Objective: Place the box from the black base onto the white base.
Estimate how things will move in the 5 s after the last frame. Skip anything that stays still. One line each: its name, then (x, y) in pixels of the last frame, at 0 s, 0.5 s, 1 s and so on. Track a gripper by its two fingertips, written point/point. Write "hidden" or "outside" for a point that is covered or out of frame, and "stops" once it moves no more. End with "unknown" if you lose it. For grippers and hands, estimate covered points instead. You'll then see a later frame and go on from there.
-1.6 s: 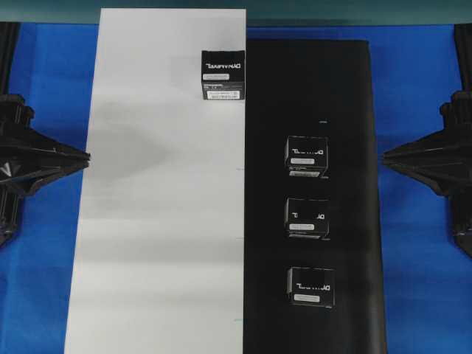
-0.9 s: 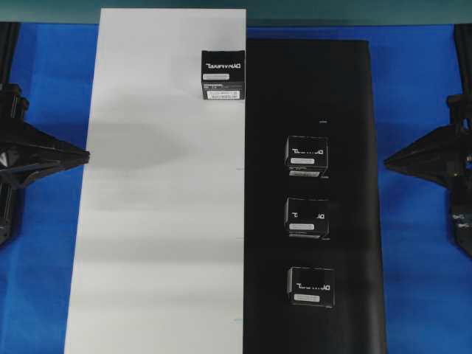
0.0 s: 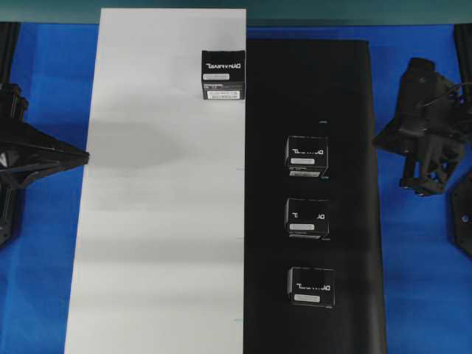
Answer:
black Dynamixel box: (307, 156) (307, 156) (307, 156) (307, 156) (307, 156) (307, 156) (307, 156) (312, 153) (310, 140) (272, 136) (233, 138)
robot's right gripper: (373, 150)/(374, 145) (350, 183)/(355, 134) (333, 189)/(333, 140) (321, 187)/(322, 139) (304, 181)/(306, 134) (297, 183)/(301, 137) (299, 178)/(302, 144) (304, 174)/(307, 146) (303, 159)/(306, 129) (267, 157)/(268, 124) (224, 160)/(225, 127)

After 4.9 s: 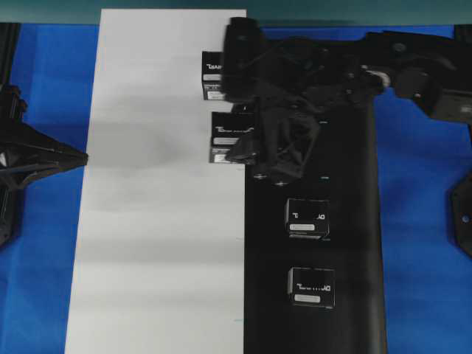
black Dynamixel box: (234, 138) (228, 141) (222, 143) stops
robot's left gripper: (69, 144)/(69, 144) (68, 144)/(68, 144) (68, 144)/(68, 144) (68, 146)/(68, 146) (68, 146)/(68, 146) (67, 148)/(67, 148) (60, 146)/(60, 147) (59, 151)/(59, 151) (58, 151)/(58, 151) (56, 158)/(56, 159) (55, 162)/(55, 162)
robot's right gripper: (228, 159)/(229, 126) (216, 164)/(217, 132) (214, 165)/(215, 134) (215, 165)/(216, 134) (209, 178)/(212, 125) (205, 171)/(208, 117) (221, 153)/(225, 94) (284, 160)/(285, 99) (351, 183)/(348, 121) (408, 205)/(397, 141) (419, 211)/(407, 147)

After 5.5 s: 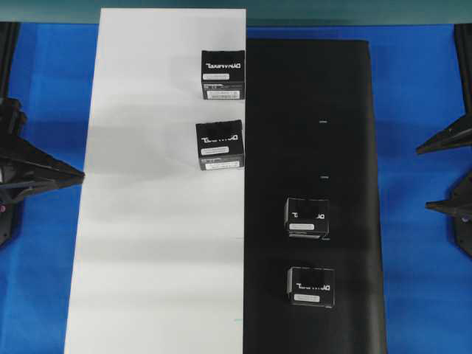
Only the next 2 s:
robot's left gripper: (65, 165)/(65, 165) (66, 164)/(66, 164) (65, 164)/(65, 164) (61, 162)/(61, 162) (46, 158)/(46, 158)
robot's right gripper: (432, 211)/(419, 146) (432, 211)/(420, 147) (436, 202)/(425, 136) (437, 201)/(425, 136) (431, 204)/(421, 140)

